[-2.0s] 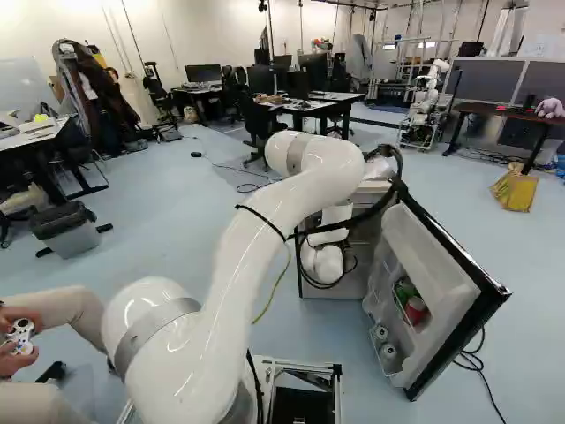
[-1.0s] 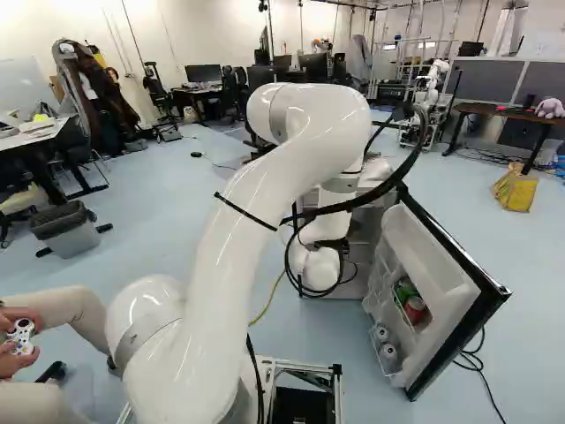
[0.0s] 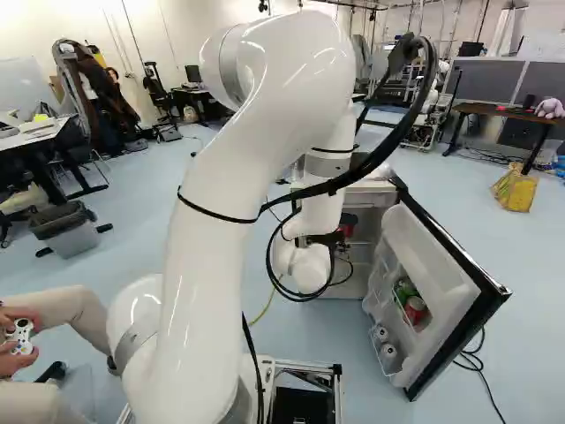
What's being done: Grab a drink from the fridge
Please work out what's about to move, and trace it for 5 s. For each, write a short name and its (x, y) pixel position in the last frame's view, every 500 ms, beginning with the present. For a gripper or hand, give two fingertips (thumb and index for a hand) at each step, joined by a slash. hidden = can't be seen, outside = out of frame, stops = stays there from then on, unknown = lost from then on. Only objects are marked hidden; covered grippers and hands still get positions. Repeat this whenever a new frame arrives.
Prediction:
red soda can: (337, 232) (335, 228) (335, 220) (335, 213) (334, 206) (334, 200) (333, 194) (333, 187) (333, 181) (334, 177) (335, 174)
robot gripper: (327, 231)/(345, 231) (325, 226)/(343, 226) (324, 219)/(343, 219) (324, 211)/(343, 212) (324, 204)/(343, 205) (323, 198)/(343, 199) (323, 191)/(343, 192) (323, 184)/(343, 185) (324, 177)/(344, 178) (325, 173)/(345, 174) (325, 170)/(345, 171)

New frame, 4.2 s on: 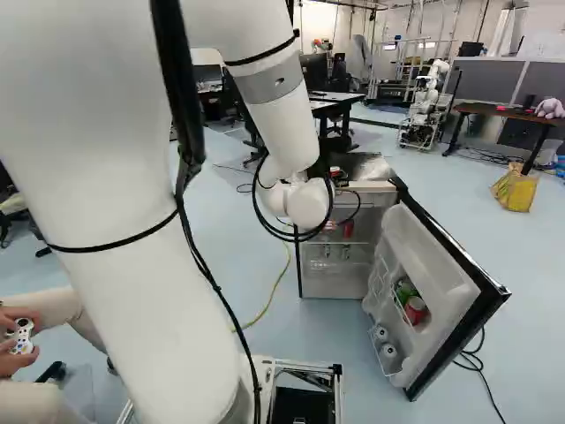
red soda can: (334, 178) (335, 176) (335, 173) (336, 170) (339, 169) (341, 167) (344, 167) stops
robot gripper: (324, 175)/(344, 176) (325, 172)/(345, 173) (326, 168)/(345, 169) (327, 165)/(346, 166) (329, 164)/(349, 165) (332, 163)/(352, 164) (336, 162)/(354, 163) (337, 161)/(357, 162) (333, 159)/(363, 162) (331, 158)/(369, 163) (339, 157)/(377, 163)

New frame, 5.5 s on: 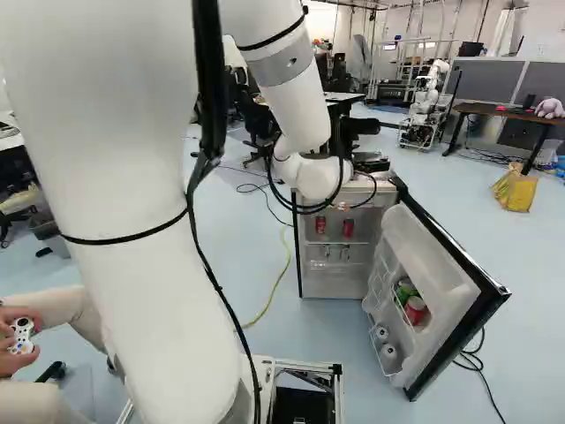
robot gripper: (350, 156)/(388, 163) (372, 155)/(406, 164) (391, 155)/(424, 166) (404, 158)/(441, 170) (413, 162)/(459, 177) (420, 171)/(477, 186) (433, 184)/(494, 208) (446, 201)/(503, 232) (456, 214)/(510, 256) (469, 224)/(519, 276) (481, 231)/(531, 285)

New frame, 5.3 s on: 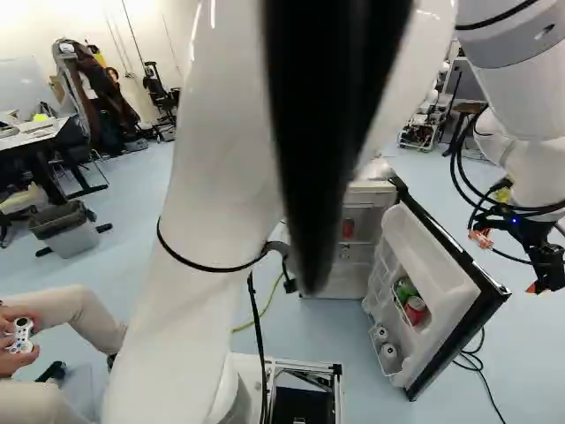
black mini fridge door: (427, 293) (427, 293) (426, 293) (414, 294) (404, 293) (396, 292) (387, 290) (375, 286) (366, 282) (360, 277) (357, 273)
robot gripper: (478, 236)/(526, 291) (472, 246)/(516, 301) (467, 251)/(509, 309) (453, 257)/(495, 313) (441, 259)/(482, 313) (431, 258)/(470, 312) (419, 257)/(457, 310) (404, 256)/(441, 308) (389, 253)/(427, 305) (373, 251)/(410, 301) (359, 248)/(395, 294)

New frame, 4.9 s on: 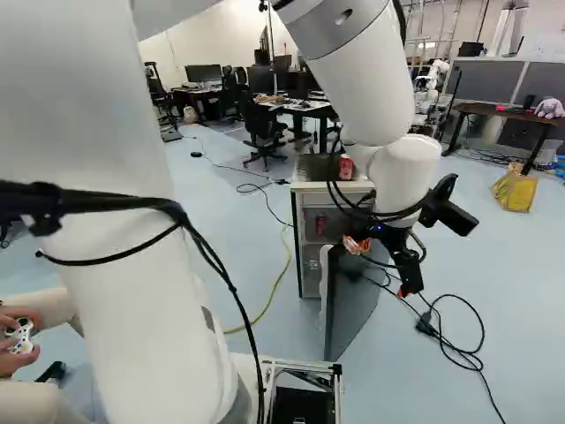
black mini fridge door: (358, 274) (355, 270) (353, 265) (351, 260) (349, 255) (348, 251) (347, 247) stops
robot gripper: (362, 249)/(398, 296) (346, 245)/(383, 287) (332, 240)/(367, 275) (317, 232)/(352, 262) (305, 223)/(341, 247) (294, 215)/(331, 233) (288, 211)/(324, 229) (288, 207)/(327, 222) (298, 197)/(333, 210) (303, 189)/(334, 198) (304, 182)/(334, 188)
hand on the right: (19, 325)/(37, 331) (19, 326)/(37, 331) (20, 326)/(38, 331) (20, 326)/(38, 331) (19, 326)/(38, 331) (19, 326)/(37, 331) (14, 329)/(37, 331) (12, 329)/(37, 331) stops

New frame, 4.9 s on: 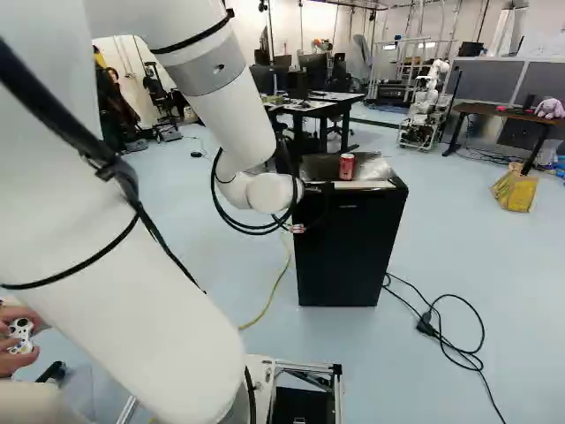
robot gripper: (305, 183)/(335, 189) (299, 179)/(329, 185) (302, 193)/(331, 200) (305, 204)/(333, 211) (307, 211)/(333, 218) (308, 212)/(334, 219) (310, 209)/(336, 216) (313, 205)/(338, 212) (316, 201)/(341, 208) (318, 199)/(343, 206) (320, 198)/(344, 205)

